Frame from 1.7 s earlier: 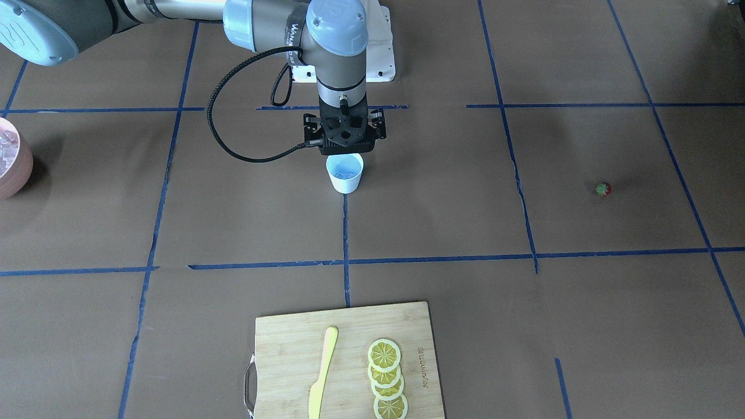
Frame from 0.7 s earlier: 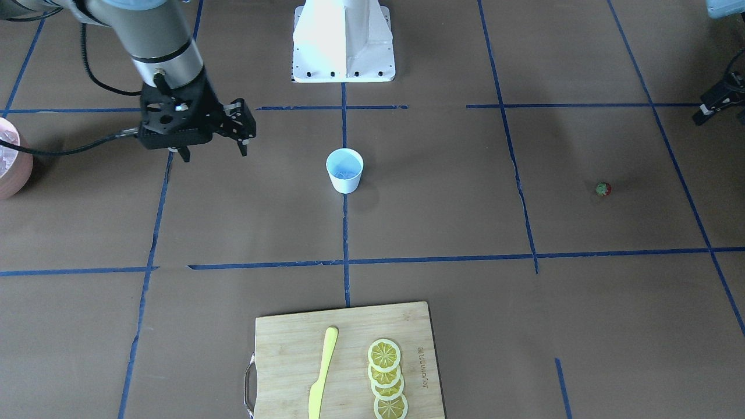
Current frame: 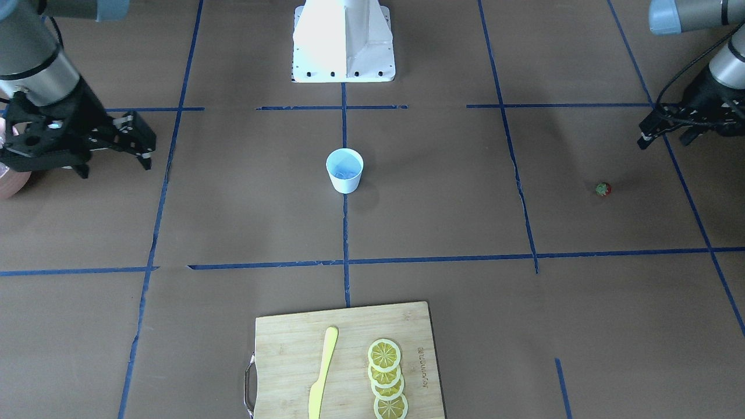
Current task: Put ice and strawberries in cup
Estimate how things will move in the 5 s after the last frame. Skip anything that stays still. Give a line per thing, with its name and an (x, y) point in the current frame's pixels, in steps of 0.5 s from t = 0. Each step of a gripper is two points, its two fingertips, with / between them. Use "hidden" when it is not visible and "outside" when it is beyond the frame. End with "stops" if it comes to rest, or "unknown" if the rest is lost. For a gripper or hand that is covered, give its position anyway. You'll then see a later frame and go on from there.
red strawberry: (603, 189) (603, 189) (603, 189) (603, 189) (603, 189) (603, 188) (598, 185) (593, 181) (586, 178) (507, 168) (430, 159)
robot's left gripper: (655, 160)/(618, 165) (630, 186)/(595, 192) (631, 187)/(597, 194) (631, 187)/(597, 194) (628, 187)/(594, 194) (620, 185)/(588, 192) (611, 187)/(591, 192) (607, 180)/(595, 182) (589, 177)/(576, 181) (506, 176)/(493, 181) (433, 155)/(419, 160)
robot's right gripper: (96, 168)/(36, 177) (28, 163)/outside (19, 162)/outside (18, 162)/outside (17, 162)/outside (16, 162)/outside (17, 161)/outside (15, 160)/outside outside outside outside

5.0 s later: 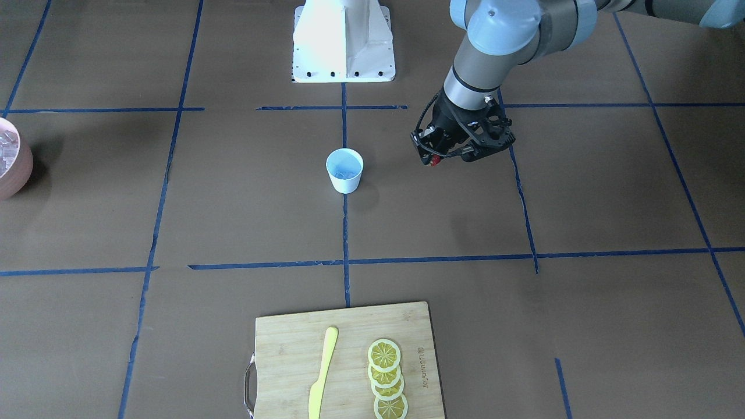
red strawberry: (434, 159) (390, 157) (348, 155) (347, 158) (346, 163) stops
robot's left gripper: (438, 157)/(425, 162) (373, 150)/(359, 154) (354, 152)/(341, 157) (354, 153)/(338, 157) (365, 149)/(326, 159) (391, 155)/(351, 165) (477, 158)/(433, 165) (589, 162)/(540, 164) (716, 157)/(665, 155) outside/(724, 144) outside

